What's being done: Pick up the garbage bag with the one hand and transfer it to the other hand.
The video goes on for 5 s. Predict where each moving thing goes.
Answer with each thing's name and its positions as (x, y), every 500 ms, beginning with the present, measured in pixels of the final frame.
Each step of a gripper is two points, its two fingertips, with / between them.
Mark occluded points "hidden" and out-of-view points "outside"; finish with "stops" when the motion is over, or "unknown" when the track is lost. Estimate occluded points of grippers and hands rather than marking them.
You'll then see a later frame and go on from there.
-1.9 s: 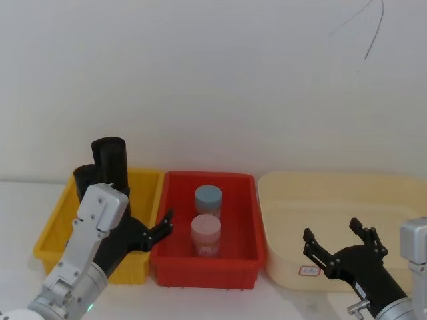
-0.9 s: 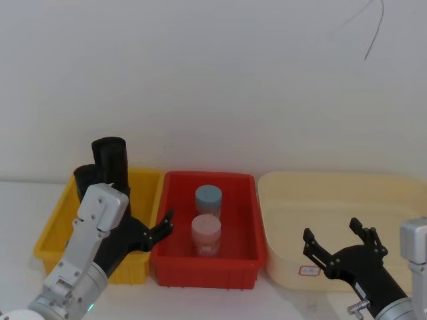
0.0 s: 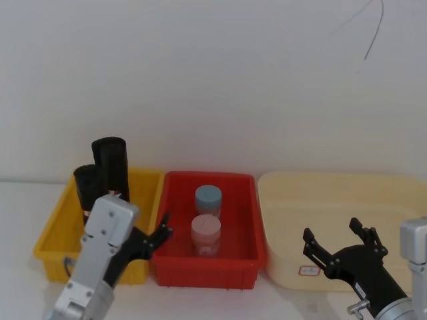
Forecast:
black garbage bag roll: (95, 209) (95, 209) (95, 209) (95, 209) (95, 209) (99, 200) (110, 181) (145, 156) (192, 147) (239, 155) (248, 168)
robot's left gripper: (122, 195)/(168, 216) (75, 196)/(124, 213) (58, 197)/(107, 211) (66, 189)/(112, 202) (75, 180)/(115, 191) (90, 175)/(114, 181) (103, 148)/(125, 155) (137, 121)/(160, 130) (188, 110)/(210, 122) (243, 116)/(264, 129) (253, 132)/(274, 144)

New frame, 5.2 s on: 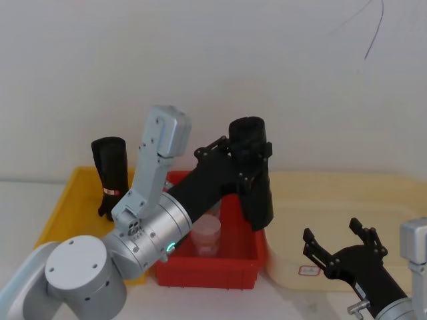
black garbage bag roll: (252, 173) (248, 177) (246, 178) (246, 178) (246, 178) (246, 178) (246, 178) (248, 176) (260, 171) (297, 166) (328, 180)
robot's left gripper: (250, 135)/(271, 147) (246, 139)/(267, 150) (245, 139)/(266, 151) (244, 140)/(265, 151) (244, 140)/(265, 151) (244, 140)/(265, 151) (244, 140)/(265, 151) (243, 139)/(267, 152) (233, 135)/(276, 158) stops
robot's right gripper: (306, 231)/(351, 220) (295, 231)/(339, 214) (268, 228)/(309, 203) (249, 221)/(289, 193) (233, 217)/(272, 189) (222, 212)/(259, 185) (227, 198)/(251, 181) (233, 190)/(253, 178) (241, 186)/(261, 174) (279, 179)/(299, 170) (324, 175)/(345, 170)

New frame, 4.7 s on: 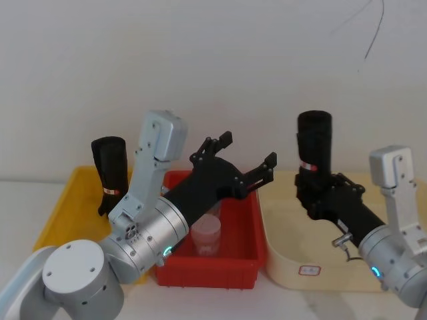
black garbage bag roll: (314, 165) (338, 191) (357, 212) stops
robot's left gripper: (233, 135)/(276, 158) (233, 135)/(276, 158) (233, 135)/(276, 158) (233, 135)/(276, 158) (233, 135)/(276, 158) (211, 126)/(256, 147) (150, 107)/(199, 125) (96, 96)/(150, 111) (80, 94)/(135, 108) (75, 93)/(131, 107) (74, 93)/(130, 107)
robot's right gripper: (298, 177)/(319, 170) (339, 176)/(362, 172) (346, 181)/(387, 175) (349, 164)/(393, 157) (334, 136)/(380, 126) (294, 147)/(338, 134) (268, 163)/(311, 148) (232, 183)/(272, 164) (196, 215)/(233, 191) (185, 231)/(221, 205) (189, 229)/(223, 206)

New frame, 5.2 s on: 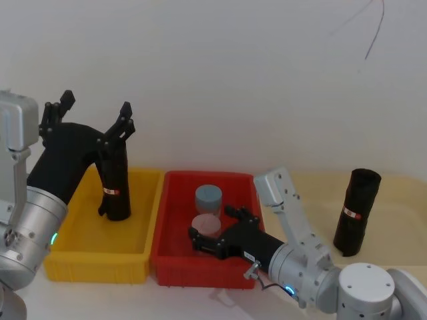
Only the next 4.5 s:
small jar with pink lid: (206, 235) (207, 234) (207, 233) (207, 233) (243, 214) (279, 196) (307, 191) (306, 225) (300, 213) (305, 216)
robot's right gripper: (189, 230)/(224, 207) (189, 233)/(223, 211) (189, 236)/(221, 214) (194, 232)/(216, 217) (213, 196)/(237, 182) (269, 160)/(295, 149) (297, 180)/(323, 170) (298, 197)/(332, 185) (294, 185)/(334, 170) (287, 171)/(328, 156)

